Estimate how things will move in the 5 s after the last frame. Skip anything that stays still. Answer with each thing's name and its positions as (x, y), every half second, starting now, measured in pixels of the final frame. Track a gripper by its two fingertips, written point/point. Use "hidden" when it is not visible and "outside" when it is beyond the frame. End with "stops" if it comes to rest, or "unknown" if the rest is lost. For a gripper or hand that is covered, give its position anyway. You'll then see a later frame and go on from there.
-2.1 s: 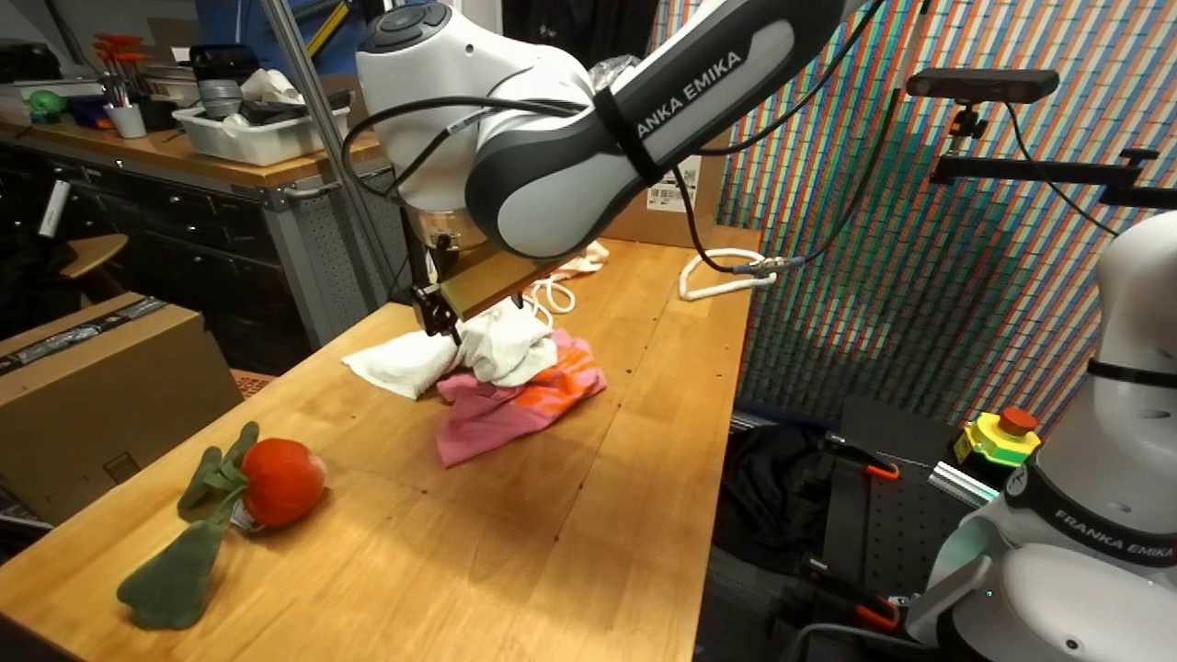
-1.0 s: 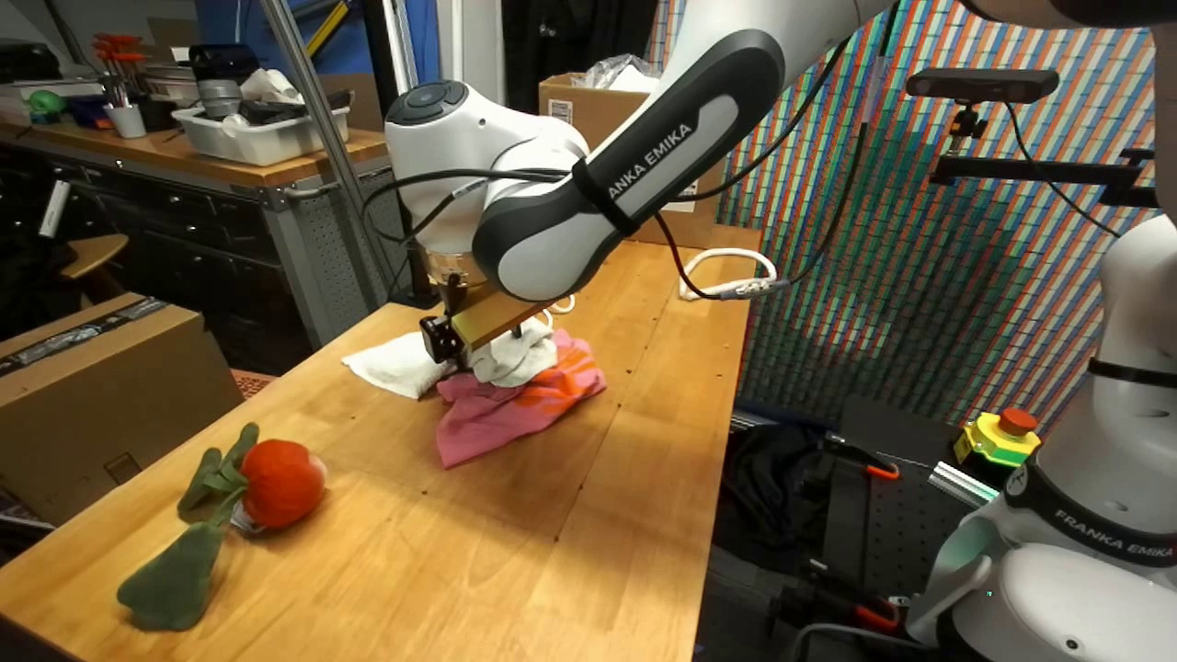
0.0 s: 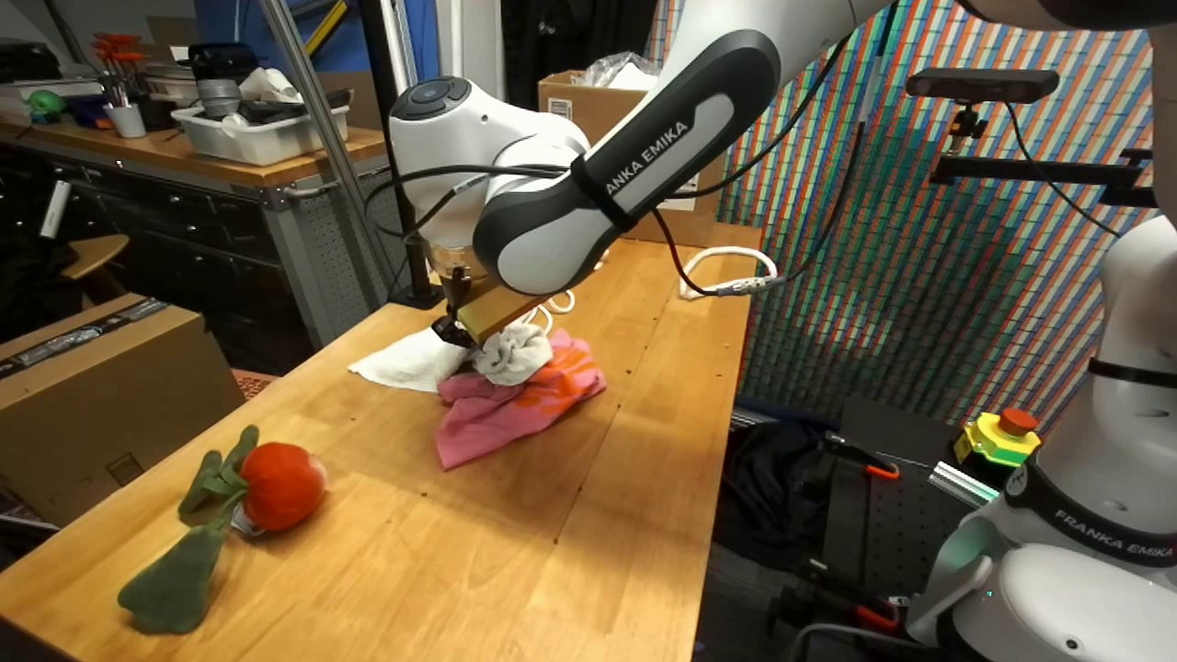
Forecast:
white towel: (462, 353) (491, 338) (521, 323) (548, 316) (554, 416) (561, 516) (545, 600) (536, 624) stops
thin white rope: (537, 302) (534, 305) (532, 309) (529, 314) (527, 331) (524, 348) (524, 349) hidden hidden hidden hidden
gripper: (493, 345)/(487, 349) (501, 305)/(494, 309) (523, 265)/(516, 271) (555, 258)/(550, 265) (556, 303)/(554, 310) (580, 436)/(579, 448) (549, 559)/(546, 574) (542, 609)/(536, 623) (541, 630)/(529, 652) (554, 586)/outside (528, 472)/(469, 552)

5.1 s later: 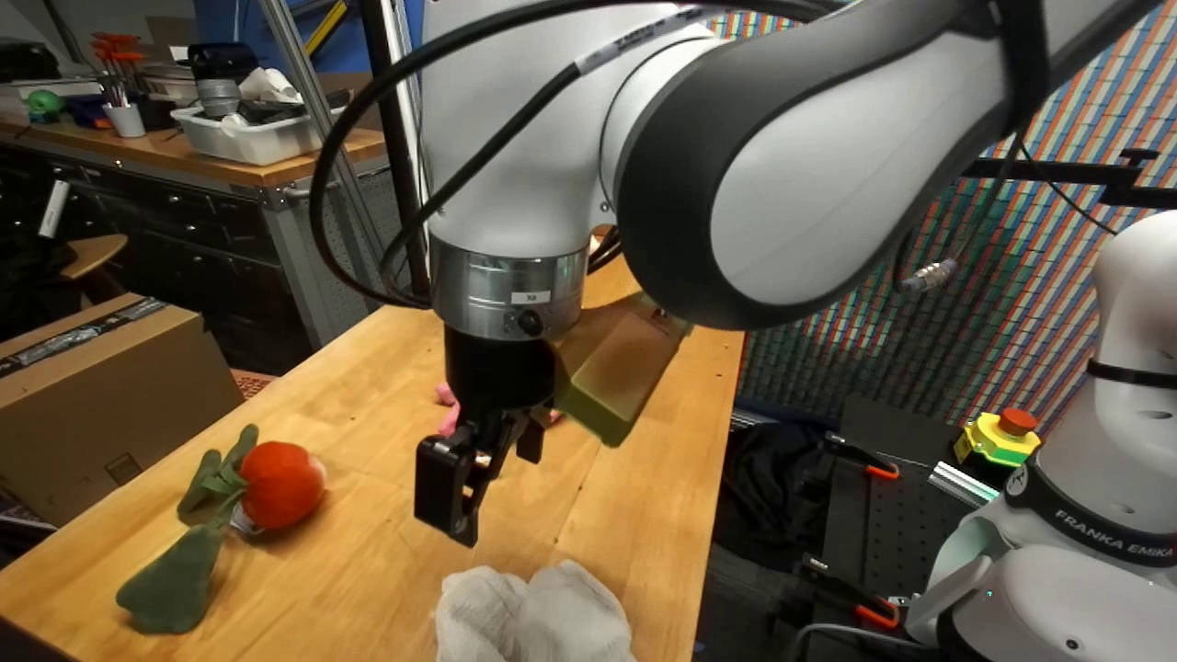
gripper: (525, 457)/(466, 533) (524, 394)/(467, 451) (551, 357)/(496, 396) (560, 343)/(505, 373) (556, 326)/(501, 347) (565, 315)/(511, 327) (573, 323)/(519, 330) (574, 324)/(522, 327) (569, 326)/(527, 329) (553, 327)/(542, 328) (541, 317)/(537, 317)

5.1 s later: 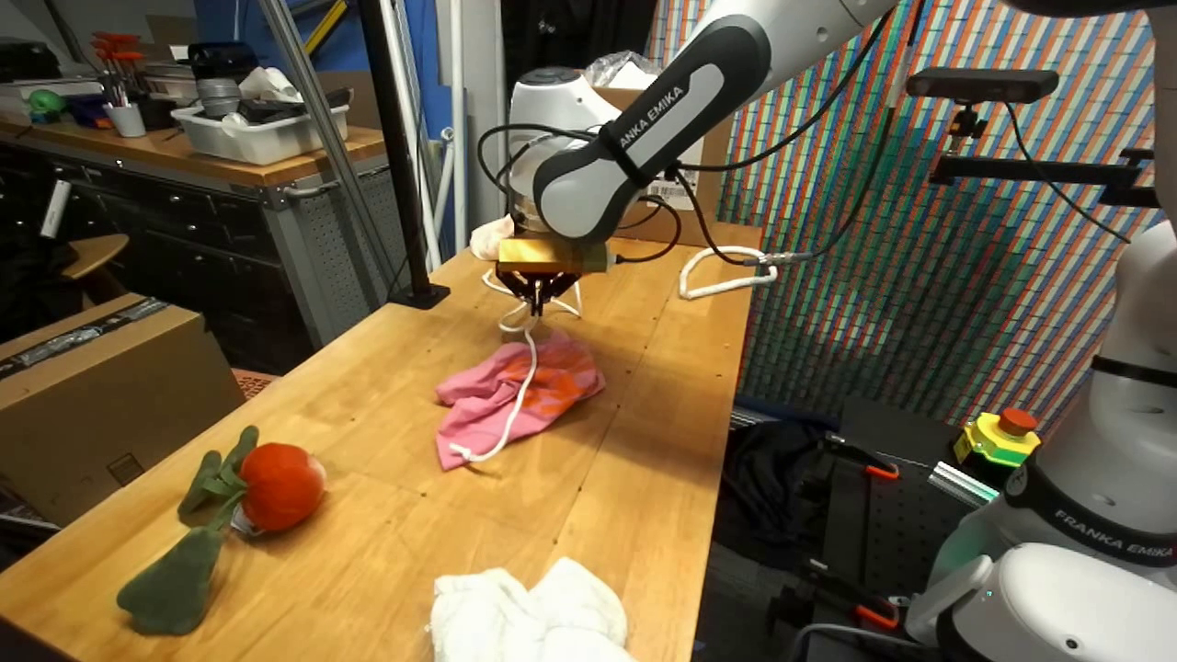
thin white rope: (524, 340) (512, 298) (502, 255) (501, 206) (500, 183) (499, 182) (498, 180) (516, 226) (542, 258) (568, 277) (586, 299)
gripper: (538, 312)/(535, 312) (517, 243)/(514, 242) (501, 167)/(498, 166) (496, 111)/(493, 109) (498, 88)/(495, 86) (493, 70)/(490, 68) (492, 99)/(489, 98) (512, 170)/(510, 169) (549, 206)/(546, 206) (598, 241)/(595, 241) (620, 284)/(617, 284)

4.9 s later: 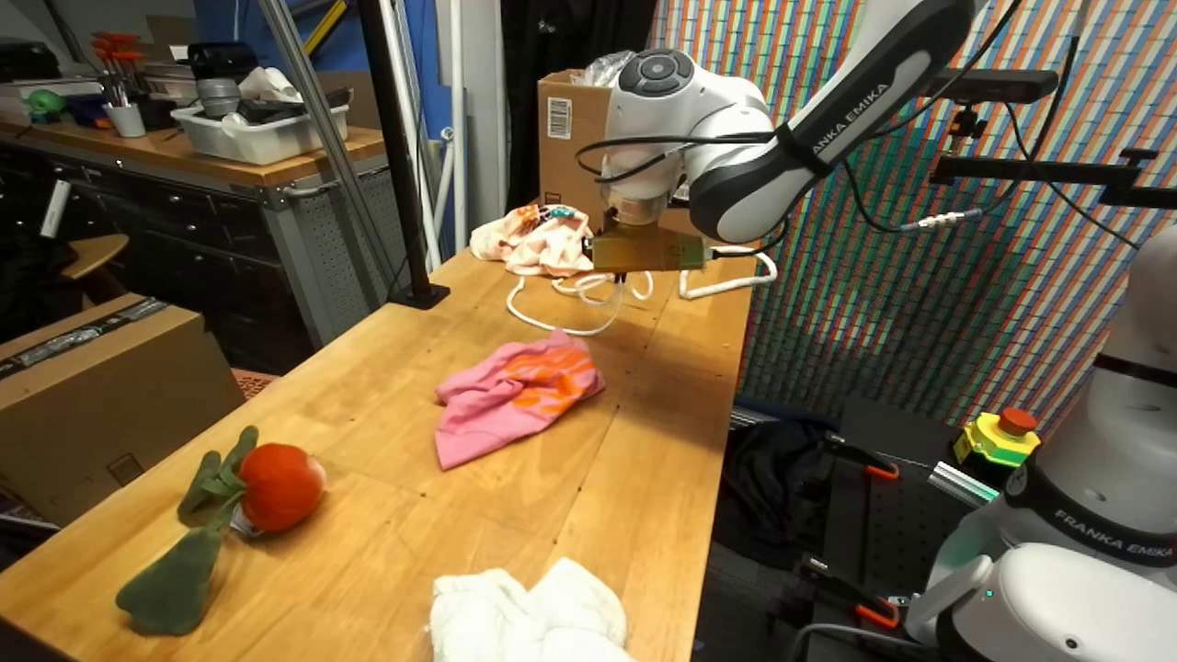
thin white rope: (585, 296) (597, 317) (616, 330) (629, 335) stops
gripper: (619, 277)/(616, 277) (635, 313)/(632, 314) (670, 346)/(667, 346) (686, 356)/(660, 364) (658, 296)/(605, 312) (609, 273)/(555, 293) (576, 305)/(525, 331) (563, 344)/(516, 374) (548, 354)/(507, 386) (530, 355)/(491, 387) (527, 366)/(490, 399)

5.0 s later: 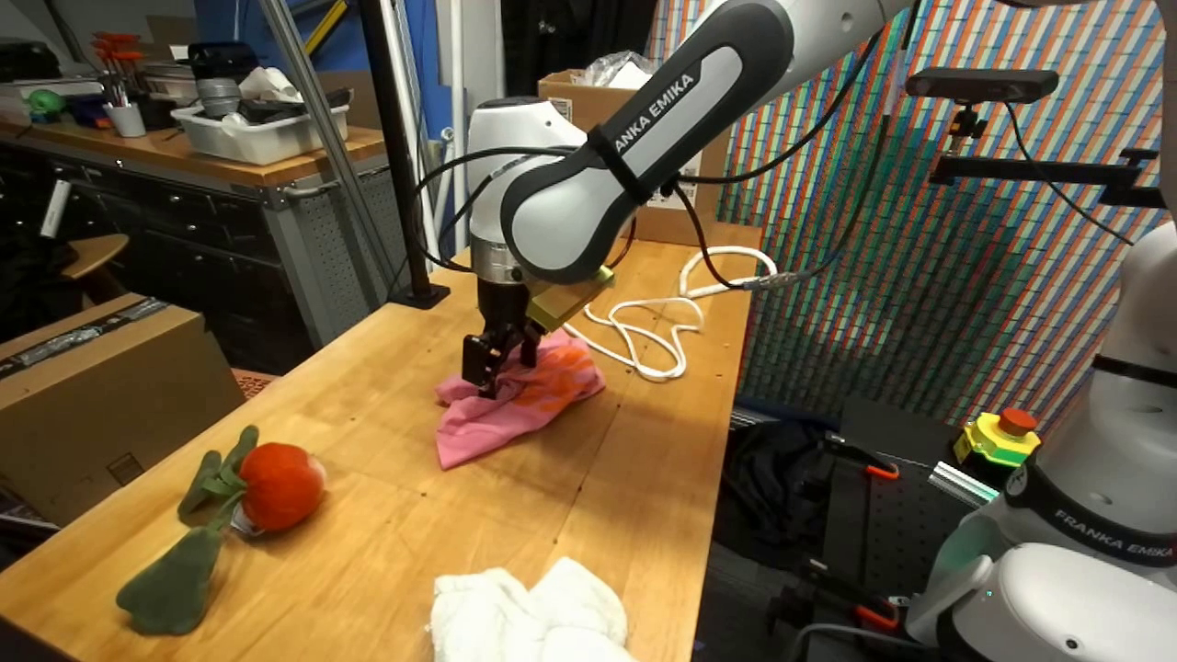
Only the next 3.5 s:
pink and orange cloth: (517, 395) (511, 393) (504, 391) (497, 389) stops
gripper: (527, 366)/(490, 399) (505, 359)/(467, 392) (484, 353)/(444, 385) (478, 356)/(437, 388) (446, 341)/(399, 370) (486, 332)/(439, 366) (631, 326)/(603, 372) (764, 316)/(758, 364)

